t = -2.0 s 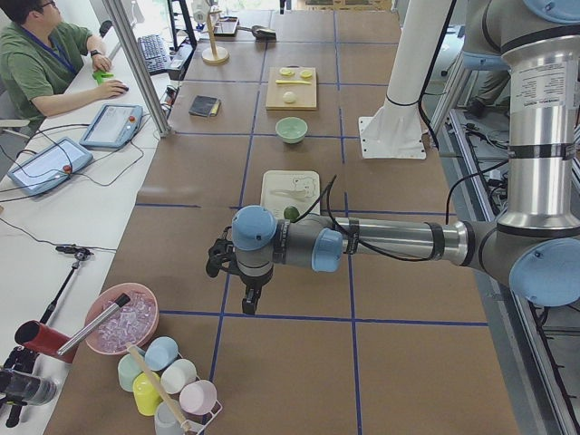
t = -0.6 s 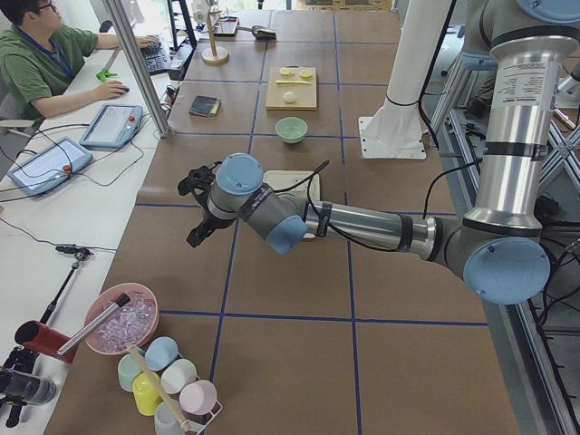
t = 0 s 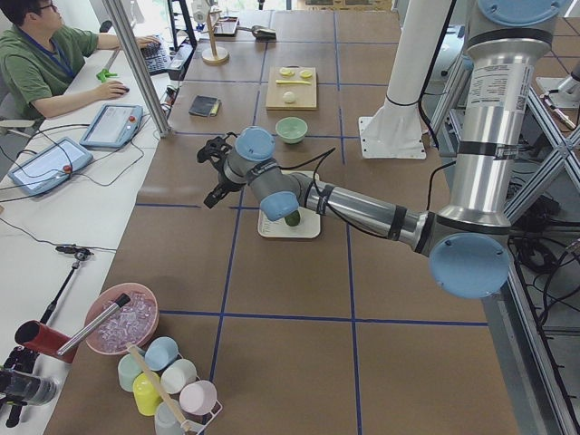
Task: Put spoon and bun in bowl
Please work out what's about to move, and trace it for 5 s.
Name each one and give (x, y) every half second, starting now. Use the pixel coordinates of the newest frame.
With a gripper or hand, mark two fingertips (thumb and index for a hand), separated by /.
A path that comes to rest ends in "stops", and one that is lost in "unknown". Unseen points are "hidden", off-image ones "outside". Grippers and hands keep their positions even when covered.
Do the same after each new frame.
white spoon: hidden hidden (290, 193) (290, 193) (290, 193) (290, 193) (290, 193) (288, 176) (286, 155) (284, 135) (286, 133)
left gripper: (209, 208)/(205, 202) (247, 198)/(247, 193) (273, 193)/(275, 188) (275, 197)/(278, 192) (277, 199)/(279, 194) (277, 196)/(280, 192) (278, 194)/(280, 191) (279, 177)/(281, 174) (280, 157)/(281, 154) (281, 137)/(282, 134) (286, 135)/(287, 132)
human hand on the left: (120, 82)/(129, 88) (120, 82)/(129, 88) (120, 82)/(129, 88) (120, 82)/(129, 88) (120, 82)/(129, 88) (120, 82)/(129, 88) (120, 82)/(129, 88) (112, 79)/(120, 85) (102, 76)/(110, 81) (93, 73)/(100, 78) outside
human hand on the right: (147, 46)/(159, 41) (146, 46)/(157, 41) (145, 46)/(156, 41) (145, 46)/(156, 41) (144, 46)/(156, 41) (143, 46)/(154, 41) (142, 45)/(152, 42) (125, 53)/(135, 51) (107, 62)/(116, 62) (89, 72)/(97, 73) (81, 73)/(87, 76)

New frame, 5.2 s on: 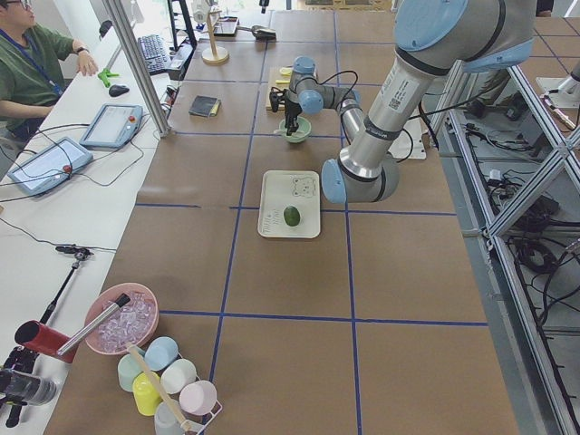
left gripper: (288, 135)/(289, 132) (283, 138)/(286, 134) (242, 158)/(239, 152) (231, 215)/(230, 208) (229, 282)/(233, 275) (229, 331)/(235, 324) stops
right gripper: (263, 14)/(266, 12) (263, 14)/(266, 12) (261, 19)/(263, 17) (264, 35)/(267, 32) (270, 54)/(272, 49) (276, 71)/(279, 67) (286, 88)/(289, 83) (292, 97)/(295, 92) (295, 101)/(298, 97) (295, 105)/(297, 100) (294, 108)/(296, 104)
human hand on the left: outside outside outside outside outside outside (63, 77)/(69, 82) (66, 68)/(72, 71) (70, 54)/(77, 52) stops
human hand on the right: (79, 73)/(85, 76) (90, 63)/(99, 65) (92, 62)/(101, 63) (92, 62)/(101, 63) (92, 62)/(101, 63) (90, 63)/(98, 65) (83, 68)/(89, 72) (78, 77)/(81, 82) (75, 89)/(73, 94) stops

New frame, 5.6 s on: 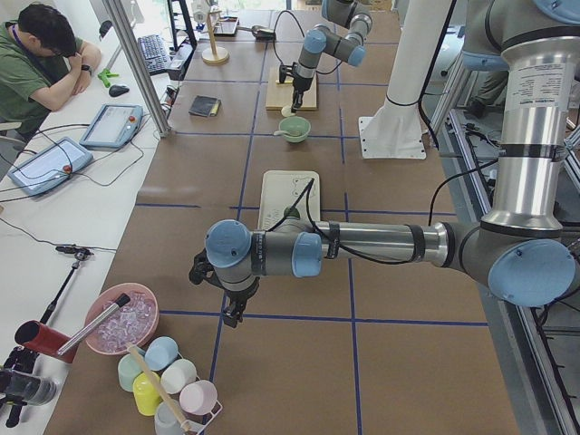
white bun: (287, 111) (290, 117) (292, 123) (294, 128) stops
right gripper: (294, 112)/(295, 109) (285, 107)/(288, 103) (277, 102)/(280, 98) (271, 91)/(275, 86) (273, 57)/(276, 53) (275, 23)/(278, 20) (279, 13)/(281, 10) (283, 13)/(286, 10) stops

